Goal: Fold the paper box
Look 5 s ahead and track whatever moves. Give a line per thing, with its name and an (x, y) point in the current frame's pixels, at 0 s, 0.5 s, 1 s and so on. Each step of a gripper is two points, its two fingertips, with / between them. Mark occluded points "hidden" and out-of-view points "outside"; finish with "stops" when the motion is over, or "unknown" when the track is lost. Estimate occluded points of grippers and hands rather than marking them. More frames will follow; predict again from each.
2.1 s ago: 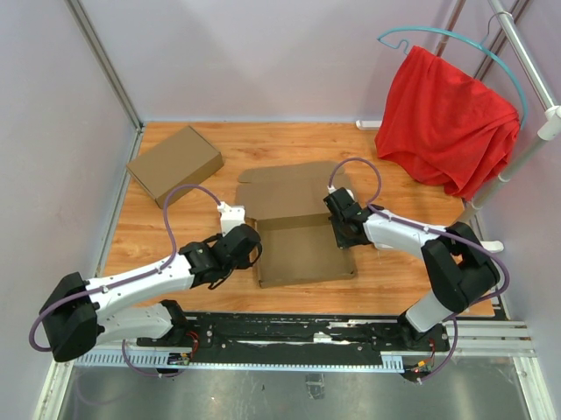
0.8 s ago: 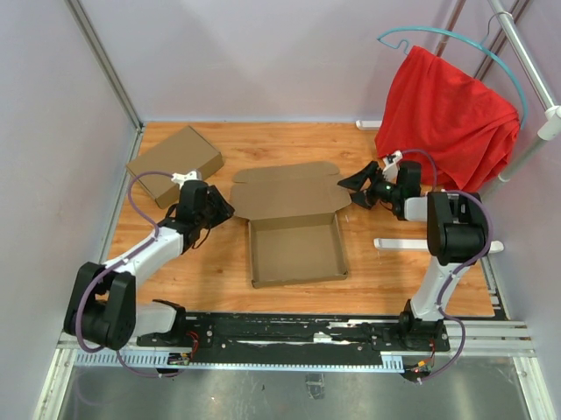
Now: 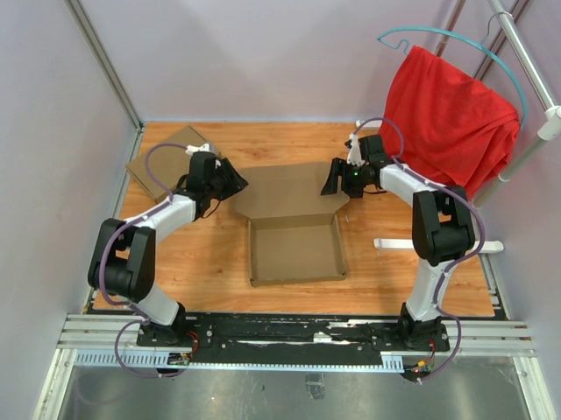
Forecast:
robot's left gripper: (236, 189)/(246, 183) (236, 187)/(246, 182) (219, 199)/(236, 191) (223, 203)/(226, 201) (223, 206)/(233, 198) (234, 191)/(242, 185) (223, 200)/(235, 193) (236, 197)/(246, 190) (250, 187)/(261, 181) (259, 188)/(270, 184) (262, 189)/(272, 184)
robot's right gripper: (322, 193)/(337, 196) (325, 191)/(342, 192) (339, 183)/(363, 188) (336, 174)/(337, 174) (332, 185)/(353, 190) (331, 190)/(350, 194) (331, 188)/(351, 191) (328, 191)/(348, 193) (325, 190)/(344, 191) (316, 187)/(334, 187) (308, 191)/(326, 190)

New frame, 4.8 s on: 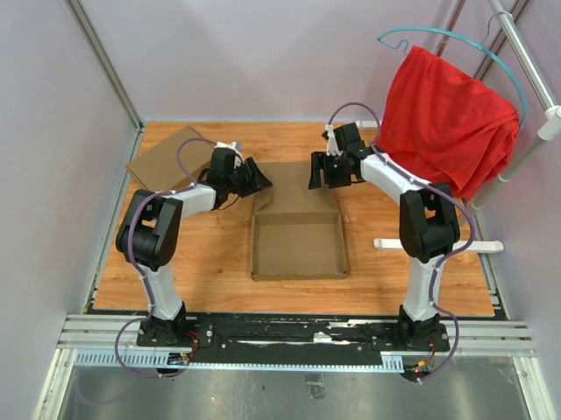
brown cardboard box with flapped lid: (297, 220) (294, 219) (292, 218) (290, 217) (290, 217) (299, 218) (304, 219) (301, 212) (299, 206) (297, 210) (297, 213)
robot's left gripper: (261, 189)/(271, 184) (263, 188)/(273, 183) (259, 188)/(271, 184) (244, 184)/(256, 181) (240, 177)/(254, 173) (229, 171)/(243, 167) (226, 177)/(240, 173) (218, 185)/(234, 177) (217, 177)/(232, 168) (216, 165)/(231, 160) (226, 158)/(237, 155)
robot's right gripper: (310, 188)/(328, 187) (308, 192)/(326, 190) (315, 192)/(334, 189) (321, 187)/(341, 183) (318, 172)/(335, 168) (320, 174)/(325, 173) (327, 172)/(327, 172) (335, 167)/(336, 167) (342, 166)/(342, 166) (343, 171)/(343, 171) (341, 172)/(341, 172)

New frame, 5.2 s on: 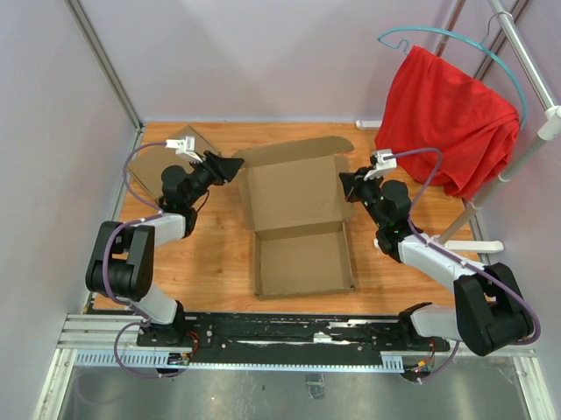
brown cardboard box with flapped lid: (297, 214) (297, 219) (301, 208) (303, 213) (304, 217) (306, 223) (305, 232) (300, 235) (297, 231) stops
robot's left gripper: (234, 160)/(242, 159) (240, 160)/(240, 160) (247, 154)/(247, 154) (247, 163)/(247, 164) (249, 169)/(249, 169) (254, 186)/(254, 186) (248, 196)/(251, 198) (248, 194)/(251, 196) (245, 185)/(248, 186) stops
robot's right gripper: (341, 173)/(341, 173) (337, 175)/(342, 174) (344, 164)/(361, 163) (381, 182)/(396, 186) (353, 202)/(364, 203) (351, 211)/(361, 212) (357, 226)/(369, 226) (351, 224)/(365, 224) (374, 184)/(395, 184) (337, 184)/(359, 169) (319, 193)/(332, 176)

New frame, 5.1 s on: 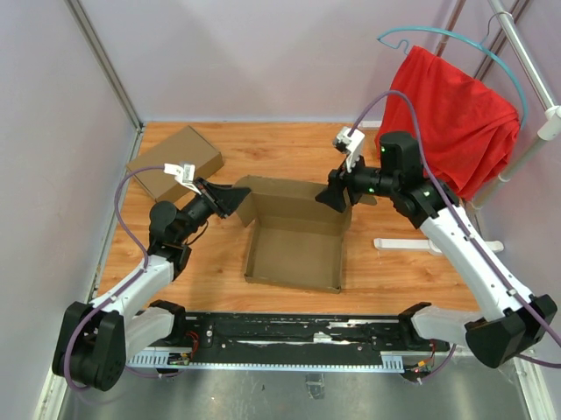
brown cardboard box with flapped lid: (297, 231) (295, 222) (295, 218) (290, 220) (290, 221) (289, 222) (289, 223) (288, 226) stops
robot's left gripper: (246, 186)/(248, 187) (242, 190)/(247, 193) (233, 206)/(241, 207) (240, 200)/(246, 203) (239, 192)/(246, 195) (237, 185)/(245, 187) (245, 184)/(249, 185) (247, 189)/(249, 190) (244, 200)/(248, 201) (239, 211)/(246, 214) (230, 218)/(239, 221)
robot's right gripper: (316, 196)/(327, 181) (318, 188)/(319, 188) (321, 185)/(321, 185) (316, 186)/(317, 186) (314, 186)/(314, 186) (315, 186)/(315, 186) (314, 186)/(314, 186) (313, 186)/(313, 186) (308, 190)/(308, 190) (304, 202)/(304, 201) (306, 196)/(306, 196)

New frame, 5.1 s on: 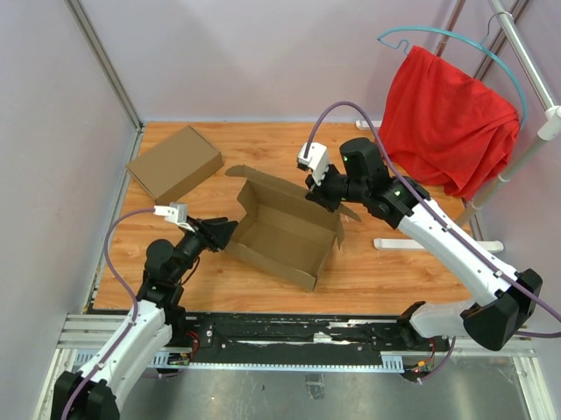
brown cardboard box with flapped lid: (286, 228) (285, 224) (281, 213) (289, 209) (294, 210) (295, 216) (295, 220) (295, 219) (295, 218) stops
robot's left gripper: (227, 219)/(236, 221) (231, 236)/(239, 236) (231, 235)/(238, 234) (241, 224)/(248, 223) (240, 225)/(248, 225) (231, 215)/(240, 214) (225, 209)/(235, 209) (217, 204)/(228, 201) (225, 190)/(235, 188) (230, 187)/(239, 186) (233, 186)/(241, 186)
robot's right gripper: (306, 196)/(306, 195) (306, 185)/(306, 184) (294, 165)/(294, 165) (291, 153)/(292, 152) (301, 161)/(320, 140) (348, 180)/(377, 170) (358, 177)/(388, 172) (393, 185)/(419, 189) (366, 200)/(387, 201) (357, 197)/(377, 196) (346, 191)/(365, 189)

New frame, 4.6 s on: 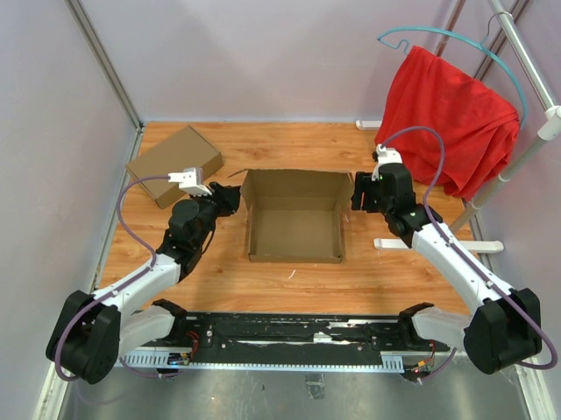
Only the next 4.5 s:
robot's left gripper: (231, 187)/(240, 186) (234, 186)/(242, 185) (235, 185)/(243, 184) (233, 190)/(241, 190) (225, 208)/(232, 207) (219, 210)/(226, 209) (223, 203)/(230, 202) (215, 195)/(223, 192) (221, 183)/(230, 181) (224, 182)/(232, 180)
robot's right gripper: (354, 195)/(373, 194) (345, 190)/(364, 188) (342, 191)/(360, 189) (342, 199)/(360, 197) (349, 213)/(367, 211) (373, 187)/(392, 187) (363, 151)/(384, 150) (361, 173)/(379, 174) (353, 182)/(369, 183) (335, 206)/(350, 205)

